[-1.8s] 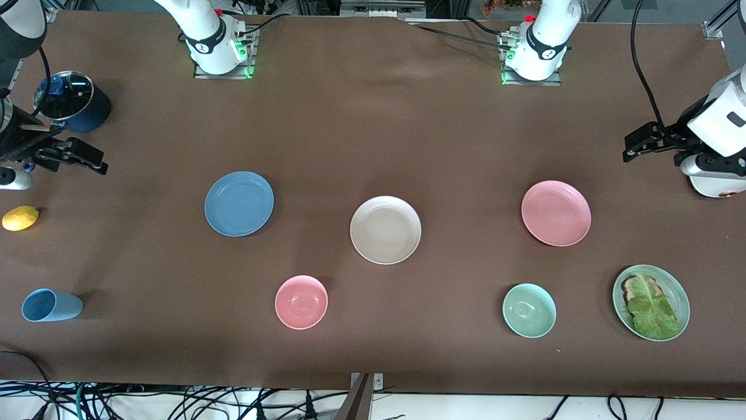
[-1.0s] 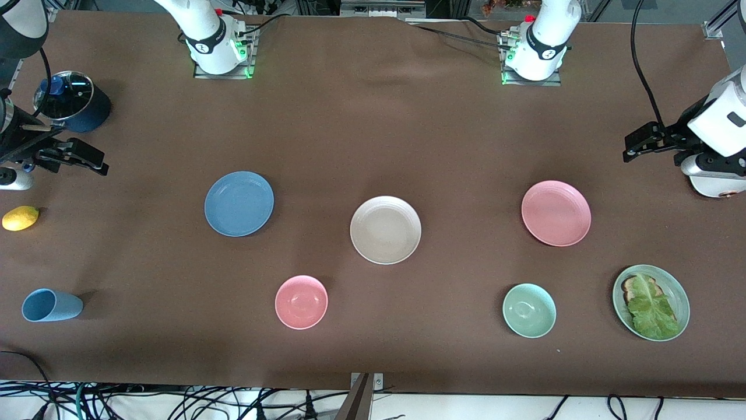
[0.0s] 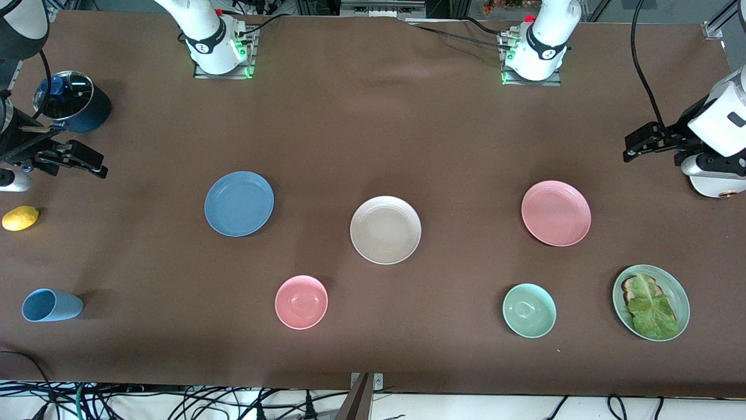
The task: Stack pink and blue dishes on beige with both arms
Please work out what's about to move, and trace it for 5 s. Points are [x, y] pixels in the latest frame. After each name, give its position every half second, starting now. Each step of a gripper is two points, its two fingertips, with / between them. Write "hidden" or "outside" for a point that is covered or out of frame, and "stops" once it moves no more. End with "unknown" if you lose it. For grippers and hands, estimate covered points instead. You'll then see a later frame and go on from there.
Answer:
robot's left gripper: [626, 157]/[673, 161] [626, 157]/[673, 161] [626, 157]/[673, 161] [626, 157]/[673, 161] [626, 157]/[673, 161] [626, 157]/[673, 161] [610, 178]/[651, 180] [591, 204]/[625, 207] [592, 200]/[623, 204] [574, 200]/[602, 204] [576, 201]/[596, 204]
robot's right gripper: [59, 172]/[104, 174] [59, 172]/[104, 174] [59, 172]/[104, 174] [59, 172]/[104, 175] [59, 172]/[104, 175] [59, 172]/[104, 175] [59, 172]/[104, 175] [66, 178]/[111, 180] [67, 180]/[112, 182] [102, 199]/[143, 200] [108, 200]/[149, 200]

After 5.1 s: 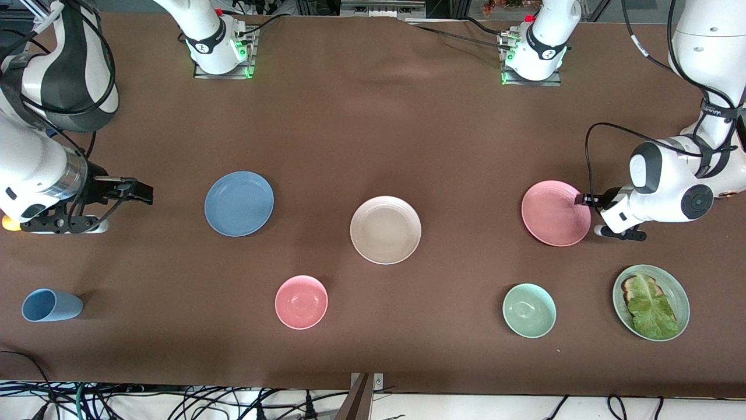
pink plate: [556, 213] [541, 210] [526, 207] [494, 208] [449, 212] [405, 216] [394, 222] [391, 228] stops
blue plate: [239, 204] [239, 204] [239, 204] [239, 204] [239, 204] [239, 204] [239, 204] [238, 204] [236, 204] [234, 204] [256, 207]
robot's left gripper: [577, 201]/[594, 204] [583, 204]/[585, 204] [573, 200]/[574, 200] [526, 201]/[528, 201] [458, 193]/[460, 193] [426, 205]/[427, 205] [426, 213]/[428, 213] [428, 218]/[430, 218] [418, 225]/[441, 221] [445, 232]/[474, 226] [490, 226]/[520, 221]
robot's right gripper: [109, 200]/[149, 200] [119, 198]/[159, 197] [157, 203]/[193, 201] [176, 203]/[209, 200] [179, 208]/[210, 205] [185, 205]/[213, 203] [189, 206]/[213, 204] [195, 206]/[209, 204] [201, 205]/[204, 205] [196, 204]/[198, 204] [208, 207]/[210, 207]

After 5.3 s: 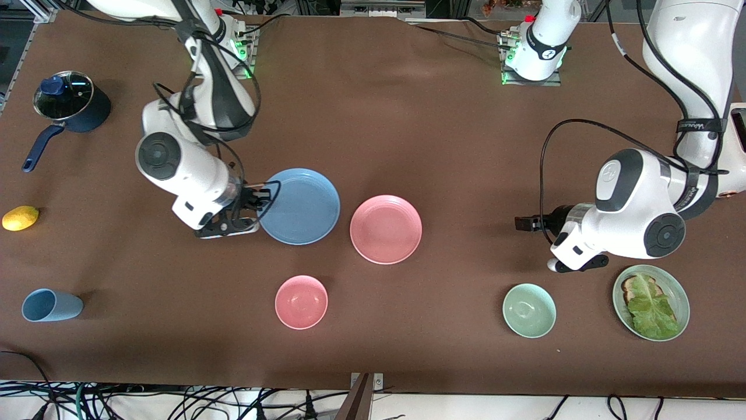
blue plate: [298, 207] [364, 210] [380, 215] [384, 221] [386, 226] stops
robot's left gripper: [515, 221]/[547, 217] [561, 211]/[595, 209] [595, 188]/[635, 189] [626, 159]/[669, 164] [633, 139]/[680, 145] [623, 145]/[671, 152] [621, 149]/[668, 156] [621, 149]/[668, 156] [621, 156]/[669, 162] stops
robot's right gripper: [255, 207]/[257, 207] [330, 204]/[331, 204] [343, 208]/[345, 208] [348, 212]/[349, 212] [351, 219]/[352, 219] [350, 220]/[351, 220] [341, 223]/[358, 224] [293, 226]/[327, 229] [198, 217]/[237, 219] [123, 191]/[165, 191] [110, 170]/[151, 169]

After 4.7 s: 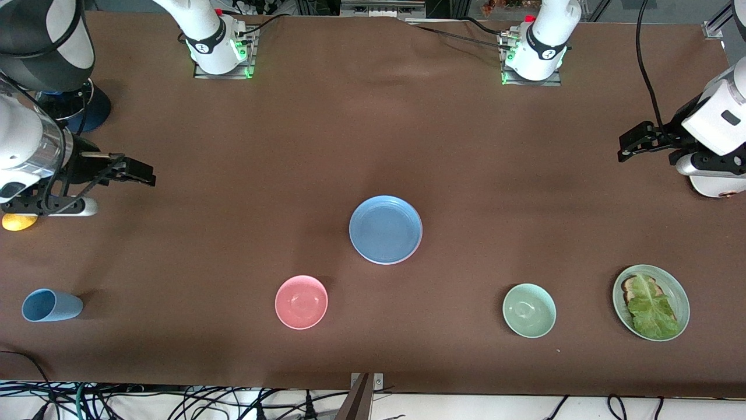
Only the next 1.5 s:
robot's right gripper: [110, 181]/[152, 181] [108, 170]/[150, 170] [83, 162]/[128, 163] [71, 156]/[118, 158]

